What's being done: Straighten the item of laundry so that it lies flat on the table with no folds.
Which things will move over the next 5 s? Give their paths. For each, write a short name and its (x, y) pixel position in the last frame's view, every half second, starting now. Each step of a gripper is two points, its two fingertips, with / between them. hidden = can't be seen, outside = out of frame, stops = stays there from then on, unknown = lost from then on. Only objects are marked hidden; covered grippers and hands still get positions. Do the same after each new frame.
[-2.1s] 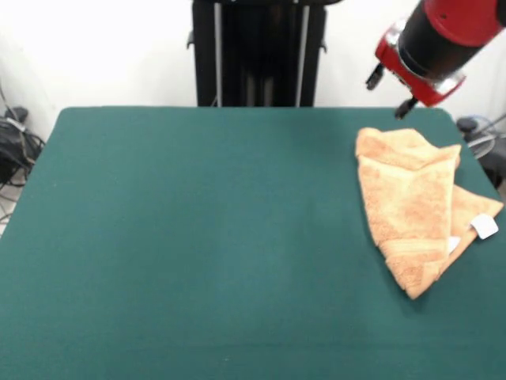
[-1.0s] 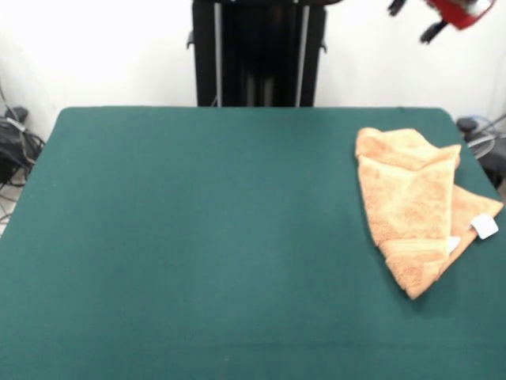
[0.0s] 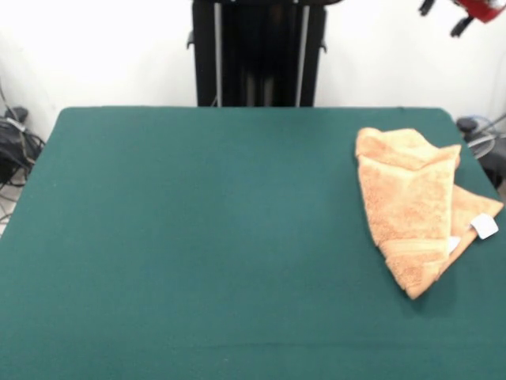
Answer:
gripper: (451, 34)/(426, 19) (458, 45)/(434, 32) (453, 70)/(430, 58) (452, 81)/(431, 70) (440, 129)/(420, 117) (436, 140)/(418, 127) (437, 140)/(418, 127) (437, 140)/(419, 127) (438, 139)/(420, 126) (441, 139)/(423, 126) (443, 139)/(427, 124)

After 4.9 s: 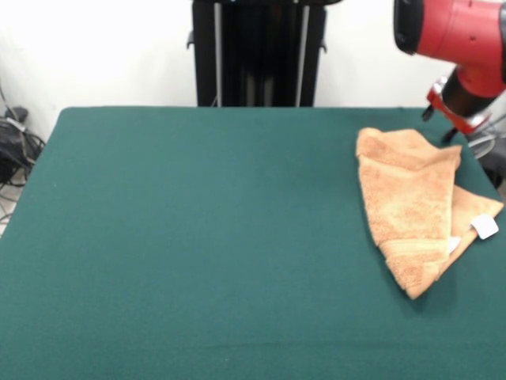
gripper: (442, 139)/(425, 125) (448, 140)/(434, 124) (465, 144)/(450, 128) (489, 159)/(472, 143) (500, 167)/(482, 151) (504, 169)/(487, 153) outside/(494, 144) outside/(495, 135) outside/(499, 133) outside/(494, 134) (487, 153)/(469, 136)

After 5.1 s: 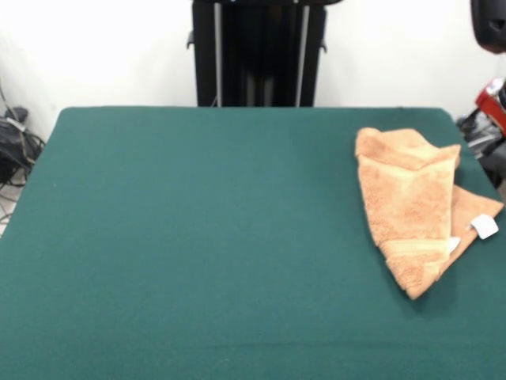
orange towel: (417, 203) (417, 203) (417, 203) (417, 203) (416, 203) (415, 204) (413, 206) (412, 207) (398, 231) (394, 236) (394, 236)
gripper: (483, 153)/(465, 135) (465, 152)/(448, 134) (454, 152)/(437, 133) (453, 152)/(436, 134) (440, 167)/(424, 149) (432, 168)/(424, 159) (426, 164)/(426, 164) (426, 166)/(425, 165) (414, 173)/(413, 173) (403, 177)/(403, 176) (406, 188)/(406, 188)

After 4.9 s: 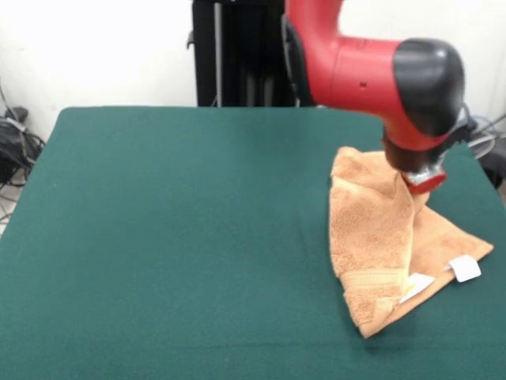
orange towel: (394, 236) (394, 235) (394, 234) (395, 233) (395, 233) (397, 232) (402, 225) (410, 213) stops
gripper: (406, 188)/(405, 188) (407, 188)/(407, 188) (410, 188)/(410, 188) (411, 186)/(410, 186) (410, 184)/(410, 184) (411, 182)/(411, 181) (417, 173)/(416, 173) (423, 159)/(422, 158) (423, 158)/(423, 158) (424, 155)/(423, 155) (429, 144)/(429, 144)

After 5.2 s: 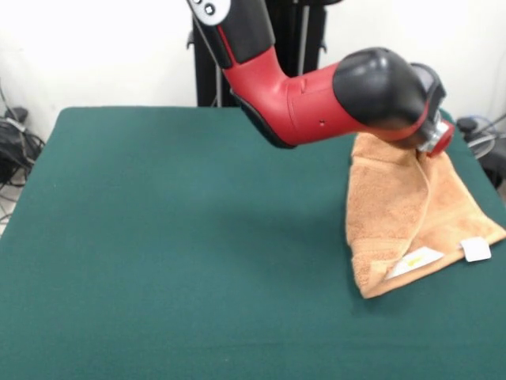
gripper: (430, 143)/(429, 143) (430, 142)/(429, 142) (436, 138)/(423, 131) (440, 132)/(418, 121) (440, 130)/(418, 119) (440, 127)/(418, 117) (441, 132)/(419, 122) stops

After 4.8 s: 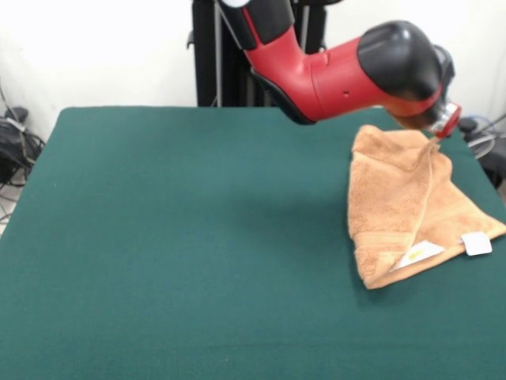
gripper: (445, 134)/(422, 125) (444, 133)/(421, 124) (433, 138)/(410, 130) (435, 147)/(412, 139) (435, 147)/(412, 139) (436, 148)/(412, 140) (438, 148)/(414, 140) (445, 145)/(421, 138) (439, 149)/(414, 142) (433, 156)/(409, 148) (431, 158)/(407, 150)

